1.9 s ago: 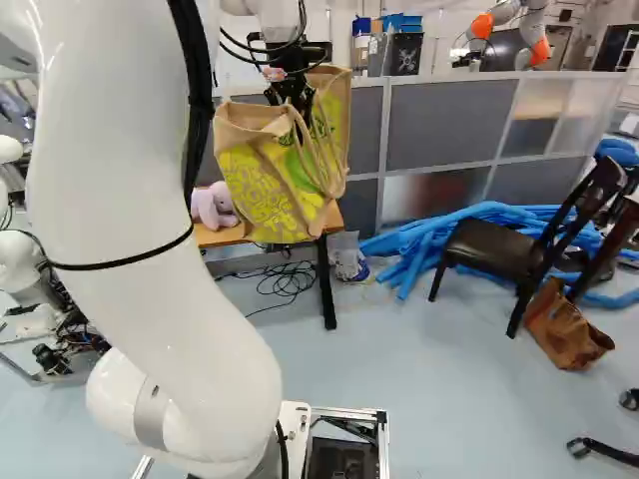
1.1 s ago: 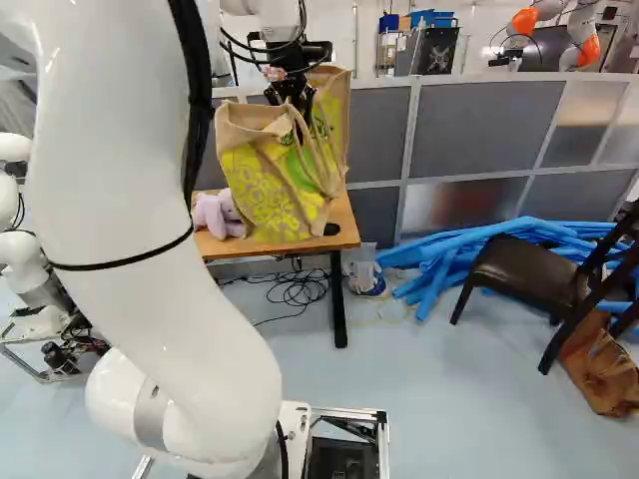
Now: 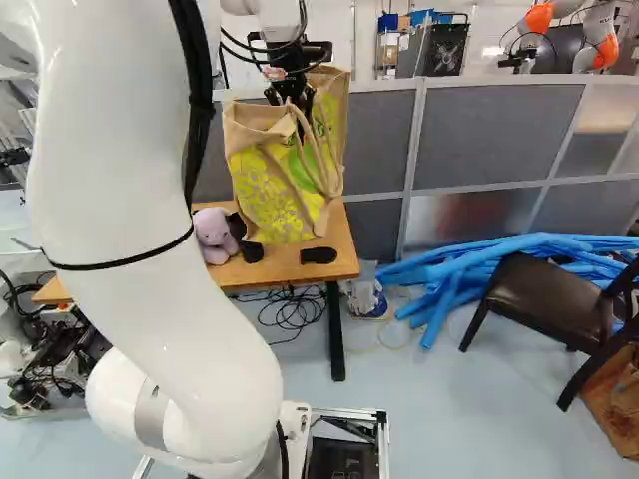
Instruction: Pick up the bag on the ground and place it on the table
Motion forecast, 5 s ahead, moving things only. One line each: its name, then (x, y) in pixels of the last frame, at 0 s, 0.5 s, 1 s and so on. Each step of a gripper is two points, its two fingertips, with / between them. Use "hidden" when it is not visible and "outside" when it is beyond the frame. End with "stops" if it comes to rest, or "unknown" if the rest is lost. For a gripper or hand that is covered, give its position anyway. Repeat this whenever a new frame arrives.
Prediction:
yellow-green patterned tote bag: (287, 162) (288, 162) (289, 164) (291, 165) (294, 169) (298, 175) (302, 181) (306, 186) (309, 191) stops
black two-finger gripper: (300, 143)/(307, 140) (300, 143)/(307, 140) (301, 145)/(307, 142) (302, 147)/(308, 144) (304, 151)/(310, 148) (306, 158)/(312, 155) (309, 164)/(315, 162) (311, 170)/(317, 168) (313, 176)/(319, 174) (313, 179)/(321, 177) (302, 173)/(332, 170)

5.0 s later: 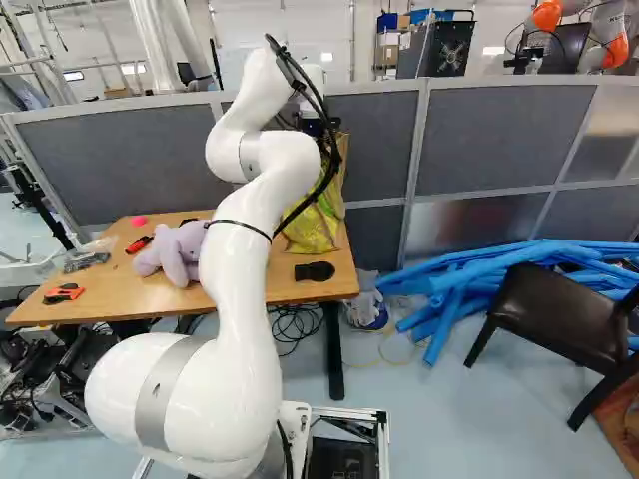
yellow-green patterned tote bag: (310, 194) (310, 194) (310, 194) (310, 194) (310, 193) (310, 193) (311, 192) (313, 188) (316, 184) (319, 179) (322, 174)
black two-finger gripper: (302, 173)/(332, 170) (300, 160)/(332, 157) (299, 147)/(332, 144) (297, 136)/(333, 133) (297, 131)/(333, 128) (296, 126)/(334, 123) stops

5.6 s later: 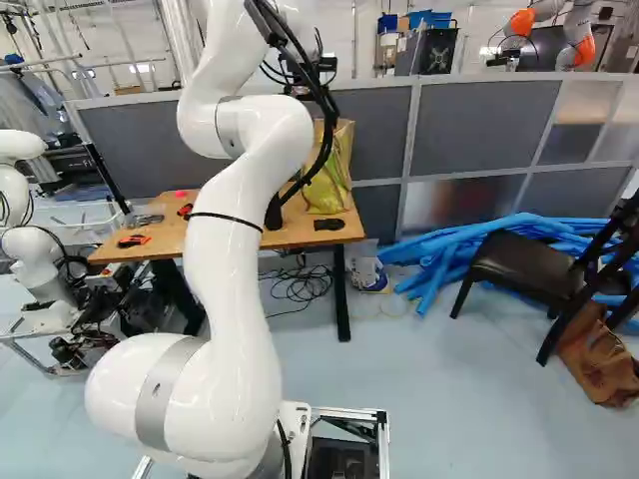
black two-finger gripper: (296, 122)/(334, 119) (296, 123)/(334, 120) (296, 124)/(334, 121) (296, 125)/(334, 122) (295, 130)/(334, 127) (293, 137)/(334, 133) (292, 144)/(334, 140) (291, 153)/(333, 149) (290, 163)/(333, 161) (288, 177)/(332, 175) (285, 192)/(330, 190)

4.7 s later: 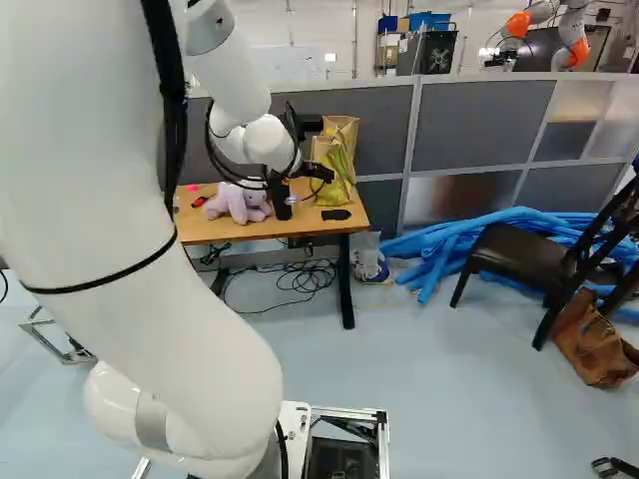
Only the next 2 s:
black two-finger gripper: (287, 183)/(332, 181) (285, 198)/(329, 197) (282, 215)/(327, 214) (279, 225)/(326, 224) (278, 232)/(324, 231)

